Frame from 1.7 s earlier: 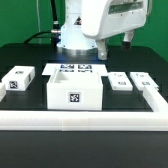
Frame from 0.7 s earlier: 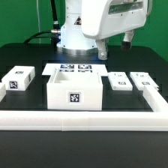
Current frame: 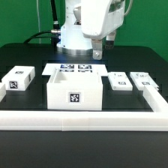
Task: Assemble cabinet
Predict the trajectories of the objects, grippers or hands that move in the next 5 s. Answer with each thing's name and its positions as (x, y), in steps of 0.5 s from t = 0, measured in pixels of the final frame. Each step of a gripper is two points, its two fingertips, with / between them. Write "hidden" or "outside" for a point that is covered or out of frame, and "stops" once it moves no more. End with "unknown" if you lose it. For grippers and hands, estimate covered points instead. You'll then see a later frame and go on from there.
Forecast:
gripper: (99, 57)/(108, 49) (97, 60)/(100, 53) (95, 63)/(95, 56) (92, 65)/(92, 58) (90, 68)/(91, 60) (87, 70)/(88, 62) (87, 76)/(88, 67) (86, 82)/(87, 72) (86, 79)/(87, 74) (87, 77)/(87, 76) (87, 77)/(87, 76)

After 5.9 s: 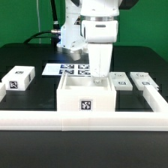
white cabinet body: (86, 95) (97, 97) (114, 99) (123, 100) (128, 101) (130, 101) stops
gripper: (97, 84)/(97, 83) (101, 85)/(101, 84) (120, 87)/(120, 87) (125, 88)/(125, 87) (132, 88)/(132, 87) (134, 90)/(131, 86) (136, 94)/(129, 83) (136, 87)/(129, 75) (137, 70)/(130, 61) (136, 71)/(129, 62) (142, 72)/(135, 63)

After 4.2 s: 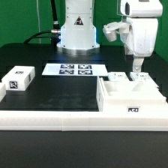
white cabinet door: (144, 81) (144, 81) (144, 81) (144, 81) (144, 81) (145, 82) (145, 82) (139, 71) (133, 69) (129, 69) (129, 71)
gripper: (136, 71)/(129, 62) (138, 71)/(131, 63) (144, 73)/(137, 65) (145, 80)/(139, 71) (144, 83)/(138, 73) (141, 79)/(140, 78) (140, 79)/(140, 78) (134, 66)/(134, 66) (125, 63)/(124, 63) (124, 65)/(124, 64) (124, 65)/(123, 64)

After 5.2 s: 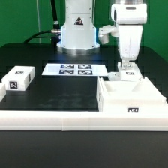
white cabinet body: (130, 101) (129, 101) (129, 101) (129, 101) (128, 101) (128, 101) (128, 101) (127, 101) stops
white cabinet door: (129, 72) (130, 72) (131, 74) (131, 76) (132, 77) (135, 82) (136, 84) (136, 87) stops
gripper: (124, 67)/(124, 66) (125, 68)/(125, 67) (126, 70)/(126, 69) (126, 71)/(126, 71) (126, 73)/(125, 72) (129, 79)/(129, 78) (130, 80)/(129, 79) (129, 84)/(129, 83) (130, 85)/(129, 84) (131, 89)/(128, 81) (132, 88)/(127, 76)

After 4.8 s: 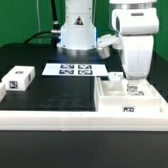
white cabinet door: (120, 81) (120, 81) (120, 81) (120, 81) (120, 81) (120, 81) (120, 81) (120, 81) (120, 81) (119, 81) (118, 75)
gripper: (132, 91)/(127, 79) (130, 74)/(126, 63) (128, 65)/(124, 56) (128, 65)/(125, 57) (122, 69)/(120, 59) (121, 71)/(119, 61) (120, 79)/(118, 69) (120, 81)/(118, 70) (119, 79)/(119, 76) (119, 78)/(119, 77) (117, 70)/(117, 69)

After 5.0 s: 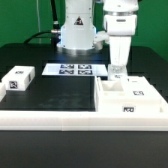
white cabinet body: (126, 101) (126, 101) (126, 101) (126, 101) (126, 101) (126, 101) (126, 101) (127, 101) (129, 101) (130, 101) (130, 101)
white cabinet door: (136, 89) (136, 89) (136, 89) (136, 89) (136, 89) (136, 89) (136, 89) (137, 89) (139, 89) (140, 89) (141, 89)
white cabinet door: (118, 75) (111, 69) (109, 68) (108, 66) (107, 66) (108, 69) (108, 71) (109, 73) (111, 74) (112, 75) (112, 77)
gripper: (117, 70)/(117, 69) (110, 65)/(110, 64) (107, 66)/(107, 65) (107, 63)/(107, 63) (107, 61)/(107, 60) (108, 66)/(108, 66) (108, 68)/(108, 67) (108, 69)/(108, 68) (110, 71)/(110, 70) (111, 71)/(110, 70) (109, 72)/(108, 72)

